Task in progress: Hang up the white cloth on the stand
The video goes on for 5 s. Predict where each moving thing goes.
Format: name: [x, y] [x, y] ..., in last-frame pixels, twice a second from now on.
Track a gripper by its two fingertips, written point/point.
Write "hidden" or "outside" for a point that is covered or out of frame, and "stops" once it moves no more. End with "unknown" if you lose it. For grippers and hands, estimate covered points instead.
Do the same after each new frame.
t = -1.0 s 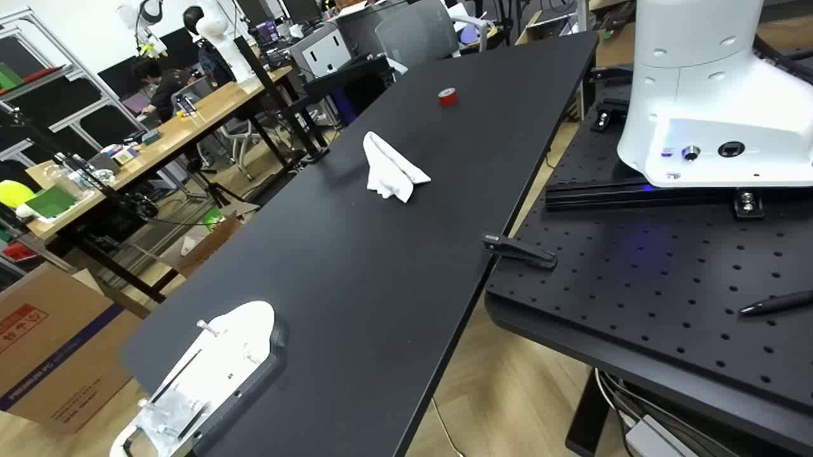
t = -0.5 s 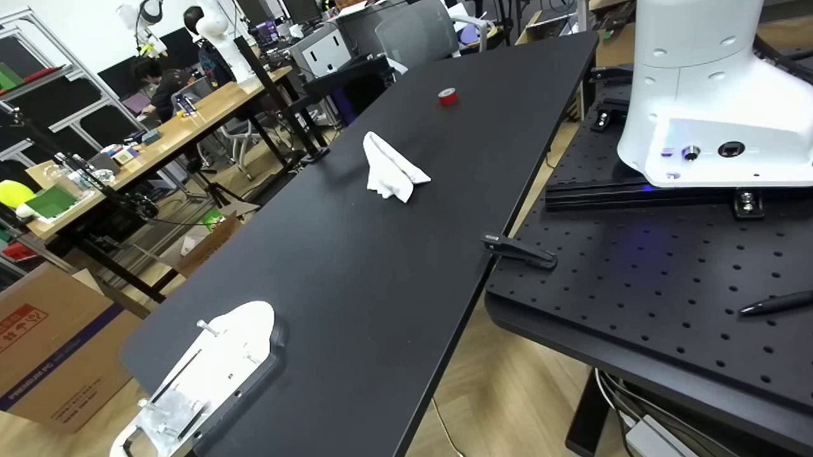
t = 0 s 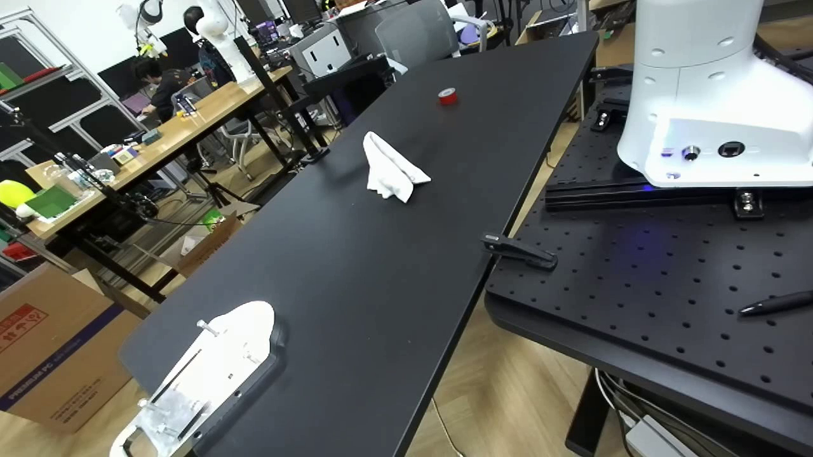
white cloth: [393, 169] [393, 169] [393, 169] [393, 169] [393, 169] [393, 169] [393, 169] [393, 169] [391, 171] [379, 159] [358, 128]
black robot gripper: outside outside [320, 47]/[367, 19] [322, 74]/[367, 46] [336, 92]/[377, 62] [349, 124]/[383, 92] [350, 150]/[376, 119] [359, 160]/[380, 133] [364, 158]/[371, 145] [354, 137]/[358, 133] [334, 99]/[338, 95]

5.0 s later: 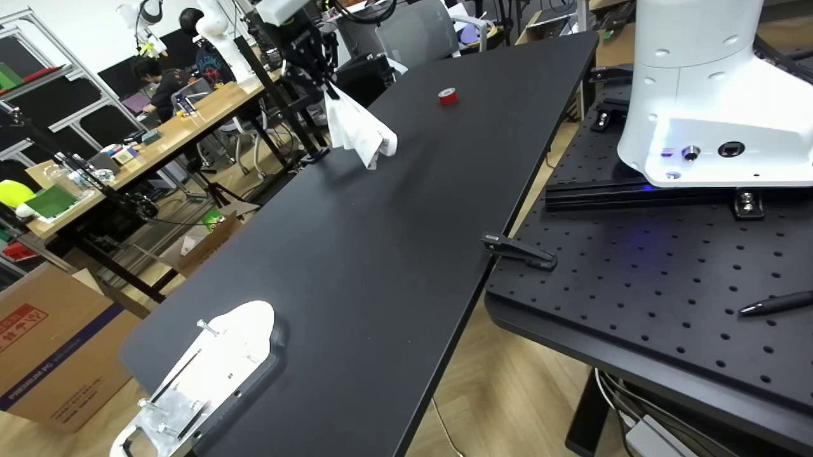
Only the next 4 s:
white cloth: [358, 128] [351, 64] [363, 19] [376, 29] [381, 49] [382, 66] stops
black robot gripper: [334, 99]/[338, 95] [327, 32]/[330, 28] outside outside [362, 14]/[366, 11] [365, 36]/[369, 34] [363, 52]/[372, 44] [348, 53]/[373, 35] outside

